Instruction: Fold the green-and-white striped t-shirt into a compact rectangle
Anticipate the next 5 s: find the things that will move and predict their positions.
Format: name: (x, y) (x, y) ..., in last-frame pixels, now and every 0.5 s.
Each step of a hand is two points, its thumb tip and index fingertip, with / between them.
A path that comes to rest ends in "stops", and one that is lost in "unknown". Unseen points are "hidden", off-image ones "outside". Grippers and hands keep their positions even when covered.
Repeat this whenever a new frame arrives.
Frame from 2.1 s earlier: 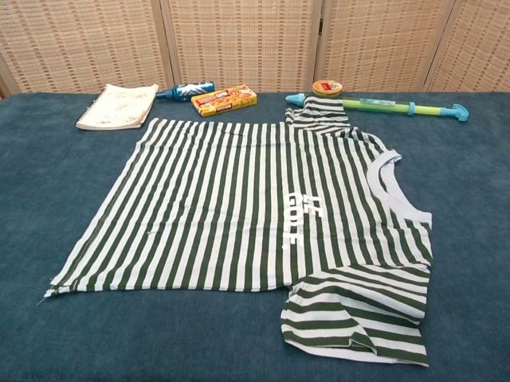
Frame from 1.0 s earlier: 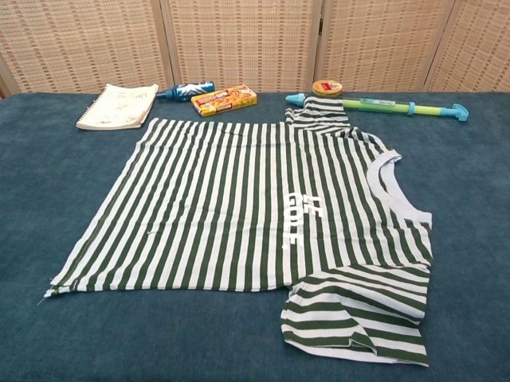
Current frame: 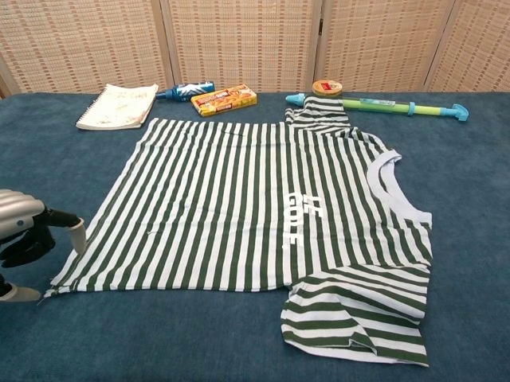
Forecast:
green-and-white striped t-shirt: (266, 222) (266, 222) (266, 222) (268, 221) (269, 221) (269, 220) (269, 220) (269, 220) (268, 219) (268, 218) (268, 234)
left robot hand: (40, 295)/(81, 253) (57, 299)/(97, 258) (73, 283)/(104, 244) (98, 255)/(108, 245) (99, 249)/(103, 245) (94, 249)/(98, 244) (94, 250)/(98, 245) (95, 250)/(99, 246) (91, 248)/(95, 243) (82, 241)/(86, 236) (48, 259)/(54, 252)
right robot hand: outside outside outside outside outside (475, 255)/(439, 199) (451, 285)/(429, 245) (414, 294)/(396, 263) (391, 278)/(381, 267) (397, 274)/(390, 266) (418, 289)/(407, 281)

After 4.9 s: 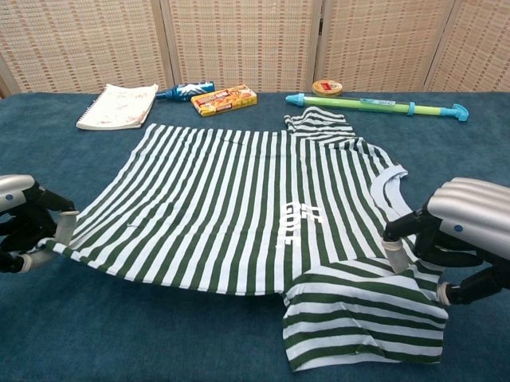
green-and-white striped t-shirt: (269, 228) (267, 258) (258, 281) (258, 287) (259, 292) (262, 293) (266, 284) (270, 270) (271, 256) (270, 246) (268, 241)
left robot hand: (57, 251)/(62, 245) (11, 288)/(20, 280) (0, 338)/(0, 328) outside outside outside (20, 288)/(23, 279) (65, 245)/(72, 240) (96, 225)/(102, 219) (106, 211)/(112, 204) (112, 202)/(118, 195)
right robot hand: (411, 280)/(401, 272) (446, 322)/(430, 314) (488, 380)/(473, 380) (508, 380)/(503, 380) (508, 380)/(508, 380) outside (485, 311)/(471, 301) (434, 252)/(422, 242) (396, 224)/(386, 215) (386, 209)/(378, 202) (388, 196)/(380, 189)

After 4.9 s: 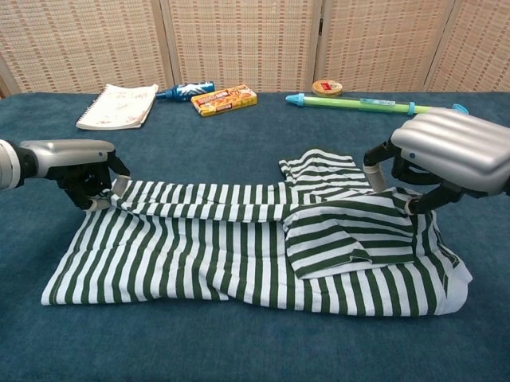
green-and-white striped t-shirt: (269, 242) (265, 236) (262, 232) stops
left robot hand: (111, 203)/(116, 197) (119, 196)/(124, 191) (121, 190)/(127, 185) (117, 188)/(146, 150) (114, 183)/(142, 131) (113, 184)/(139, 130) (103, 179)/(129, 125) (91, 177)/(117, 120) (81, 179)/(108, 120) (78, 182)/(105, 124) (77, 184)/(104, 126)
right robot hand: (388, 198)/(380, 191) (389, 188)/(382, 181) (384, 183)/(378, 176) (379, 178)/(373, 171) (375, 176)/(369, 169) (375, 175)/(371, 168) (386, 176)/(356, 134) (398, 201)/(359, 152) (409, 238)/(378, 203) (401, 240)/(377, 213) (398, 236)/(377, 209)

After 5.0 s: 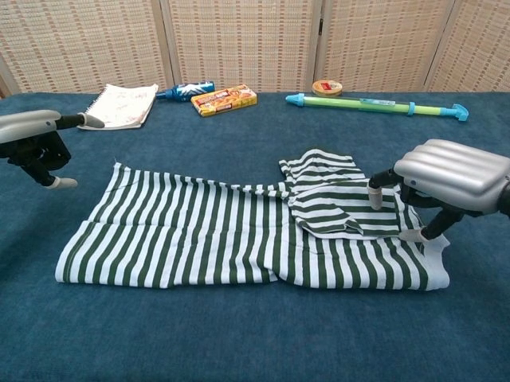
left robot hand: (77, 184)/(104, 126) (76, 186)/(103, 129) (77, 187)/(104, 129) (78, 188)/(105, 130) (78, 189)/(105, 131) (74, 183)/(101, 124) (65, 181)/(93, 119) (57, 183)/(86, 120) (56, 184)/(85, 121) (53, 188)/(83, 125) (49, 195)/(79, 132)
right robot hand: (398, 236)/(377, 209) (394, 238)/(375, 215) (390, 237)/(377, 220) (384, 227)/(377, 220) (385, 221)/(383, 218) (380, 187)/(378, 184) (372, 145)/(370, 142) (364, 129)/(362, 125) (352, 132)/(337, 100) (349, 142)/(331, 114) (349, 155)/(331, 136)

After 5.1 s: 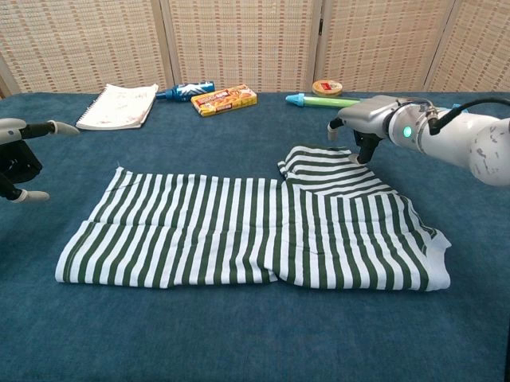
left robot hand: (49, 197)/(79, 133) (47, 200)/(77, 137) (49, 202)/(78, 139) (45, 203)/(75, 140) (45, 204)/(75, 141) (46, 205)/(76, 141) (48, 205)/(78, 142) (49, 205)/(79, 142) (51, 207)/(82, 144) stops
right robot hand: (349, 158)/(331, 140) (351, 166)/(339, 154) (351, 161)/(346, 154) (349, 165)/(337, 151) (347, 166)/(336, 151) (345, 162)/(338, 151) (352, 163)/(344, 151) (370, 176)/(359, 162) (386, 192)/(373, 179) (396, 214)/(370, 200) (402, 213)/(350, 174)

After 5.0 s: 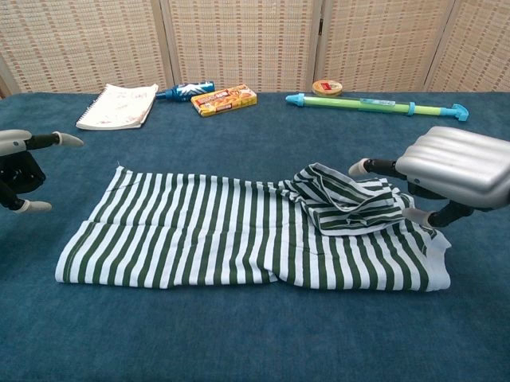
left robot hand: (52, 207)/(83, 144) (48, 205)/(80, 142) (41, 208)/(73, 144) (39, 213)/(72, 149) (34, 208)/(69, 143) (29, 220)/(82, 155) (63, 224)/(112, 180) (89, 226)/(137, 188) (96, 225)/(142, 190) (107, 218)/(139, 197) (121, 205)/(133, 202)
right robot hand: (402, 213)/(350, 174) (371, 151)/(330, 131) (342, 147)/(316, 157) (339, 209)/(320, 227) (359, 166)/(331, 180) (445, 90)/(402, 103) (469, 133)/(434, 101) (482, 130)/(449, 98) (489, 131)/(457, 99) (495, 133)/(463, 101) (498, 135)/(465, 103)

